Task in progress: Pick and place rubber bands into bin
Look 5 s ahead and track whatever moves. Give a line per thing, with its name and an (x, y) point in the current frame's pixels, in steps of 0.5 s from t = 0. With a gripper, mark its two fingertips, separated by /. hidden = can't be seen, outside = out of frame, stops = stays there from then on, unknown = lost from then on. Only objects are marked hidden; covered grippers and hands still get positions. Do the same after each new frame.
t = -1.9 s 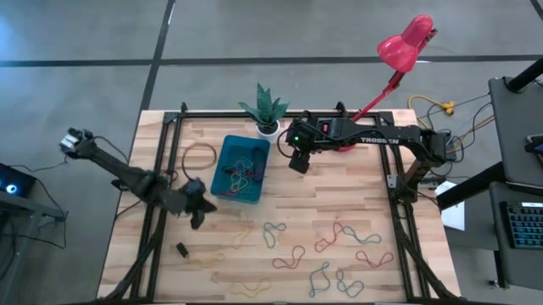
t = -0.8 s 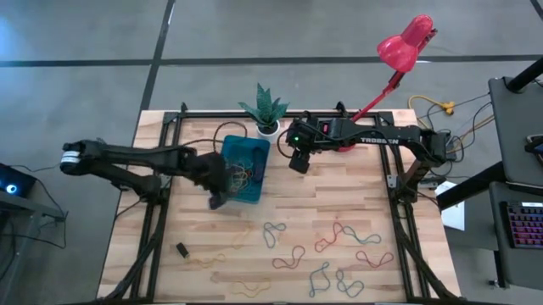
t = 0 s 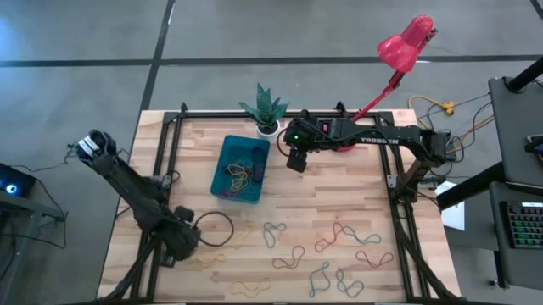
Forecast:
robot's left gripper: (185, 243)/(180, 254) (183, 247)/(178, 257) (183, 249)/(181, 253) (180, 214)/(180, 214) (235, 160)/(235, 160) (229, 165)/(233, 174) (198, 215)/(196, 227) (208, 240)/(205, 252) (205, 243)/(202, 254) (202, 259)/(202, 262) (185, 255)/(185, 255)

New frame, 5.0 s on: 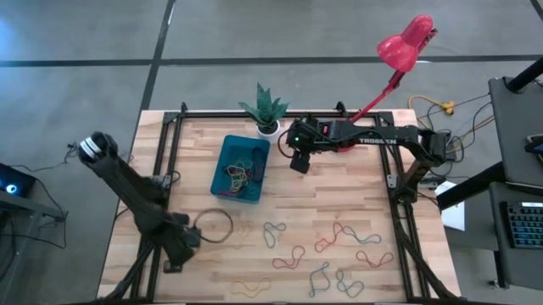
yellow rubber band: (202, 257) (229, 205) (248, 166) (240, 171) stops
robot's left gripper: (185, 255)/(185, 255) (215, 196)/(215, 196) (237, 168)/(237, 168) (233, 174)/(235, 182) (234, 216)/(236, 224) (238, 233)/(243, 242) (237, 237)/(241, 245) (235, 237)/(240, 244) (243, 244)/(243, 245) (257, 246)/(257, 246) (247, 243)/(249, 246)
robot's right gripper: (295, 152)/(298, 143) (292, 150)/(296, 142) (295, 153)/(299, 145) (295, 157)/(299, 148) (296, 157)/(299, 148) (303, 161)/(306, 151) (317, 155)/(320, 145) (319, 157)/(321, 147) (317, 158)/(319, 148) (315, 155)/(318, 145) (319, 157)/(322, 148)

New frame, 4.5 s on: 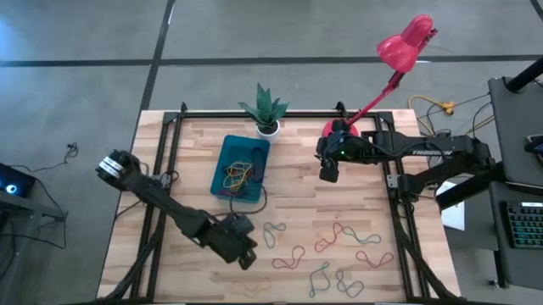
yellow rubber band: hidden (243, 235) hidden hidden hidden hidden (237, 179) hidden (239, 176) stops
robot's left gripper: (257, 246)/(257, 246) (247, 243)/(249, 246) (251, 242)/(255, 249) (247, 244)/(248, 245) (242, 234)/(242, 234) (245, 168)/(245, 168) (247, 163)/(250, 165) (252, 237)/(253, 246) (252, 285)/(253, 294) (244, 286)/(244, 295) (244, 278)/(244, 286)
robot's right gripper: (315, 155)/(318, 145) (319, 157)/(322, 148) (323, 163)/(326, 153) (320, 162)/(323, 152) stops

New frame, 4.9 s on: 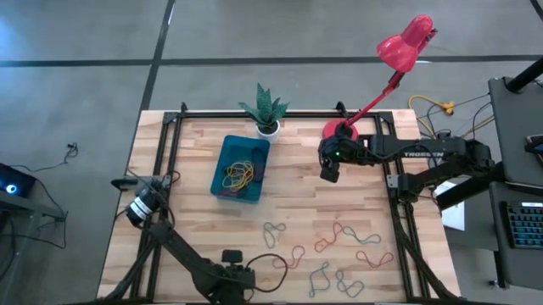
yellow rubber band: (251, 288) (251, 288) (250, 287) hidden (240, 177) (239, 175) (238, 174) (238, 174) (237, 174) (230, 173) (230, 173)
robot's left gripper: (244, 278)/(244, 286) (247, 273)/(247, 281) (244, 284)/(244, 284) (218, 221)/(218, 221) (233, 157)/(233, 157) (255, 179)/(258, 188) (268, 229)/(266, 239) (279, 222)/(278, 231) (273, 226)/(273, 229) (258, 231)/(258, 231) (238, 165)/(238, 165)

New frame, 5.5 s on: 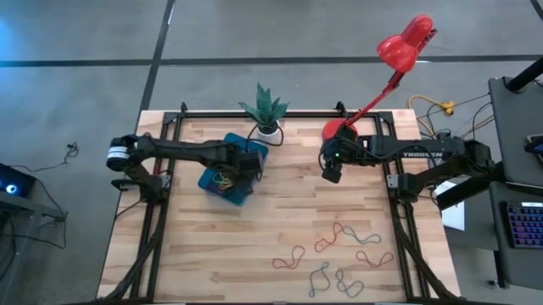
teal plastic bin: (233, 169) (233, 169) (233, 169) (241, 175) stops
yellow rubber band: (230, 175) hidden hidden hidden hidden (242, 184) stops
yellow rubber band: (231, 172) hidden hidden hidden hidden (242, 181) stops
yellow rubber band: (231, 175) hidden hidden hidden hidden (243, 185) stops
yellow rubber band: (230, 173) hidden hidden hidden hidden (241, 183) stops
red rubber band: (290, 258) (290, 258) (290, 258) (290, 258) (290, 258) (290, 258) (290, 258) (290, 258) (290, 258) (290, 258) (281, 264)
robot's left gripper: (243, 172)/(244, 175) (245, 191)/(246, 197) (253, 176)/(254, 182) (262, 194)/(262, 200) (259, 199)/(258, 206) (251, 236)/(249, 244) (272, 261)/(272, 269) (285, 252)/(285, 260) (278, 258)/(278, 265) (275, 266)/(275, 266) (287, 264)/(287, 264)
robot's right gripper: (324, 158)/(328, 149) (328, 162)/(332, 153) (328, 162)/(332, 153) (328, 162)/(332, 153) (330, 171)/(333, 162) (319, 206)/(320, 196) (339, 235)/(341, 225) (351, 241)/(351, 231) (349, 239)/(350, 228) (348, 237)/(348, 226) (344, 231)/(345, 220)

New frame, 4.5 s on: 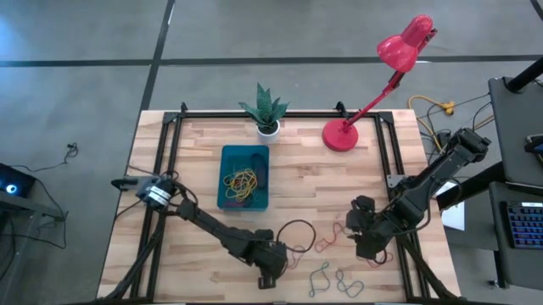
red rubber band: (290, 258) (281, 264) (281, 267) (281, 267) (281, 267) (281, 267) (280, 266) hidden hidden hidden (250, 180)
robot's left gripper: (275, 266)/(275, 266) (287, 264)/(287, 264) (279, 266)/(279, 269) (280, 269)/(279, 279) (277, 270)/(275, 280) (274, 271)/(273, 276) (272, 276)/(272, 276) (265, 226)/(265, 226) (246, 166)/(247, 168) (255, 180)/(260, 190) (258, 197)/(262, 208)
robot's right gripper: (348, 237)/(348, 226) (344, 231)/(345, 220) (344, 230)/(345, 219) (345, 229)/(345, 219) (347, 229)/(348, 219) (347, 229)/(348, 219) (347, 229)/(348, 219) (347, 229)/(348, 219) (346, 229)/(348, 219) (346, 230)/(345, 220) (343, 242)/(336, 234)

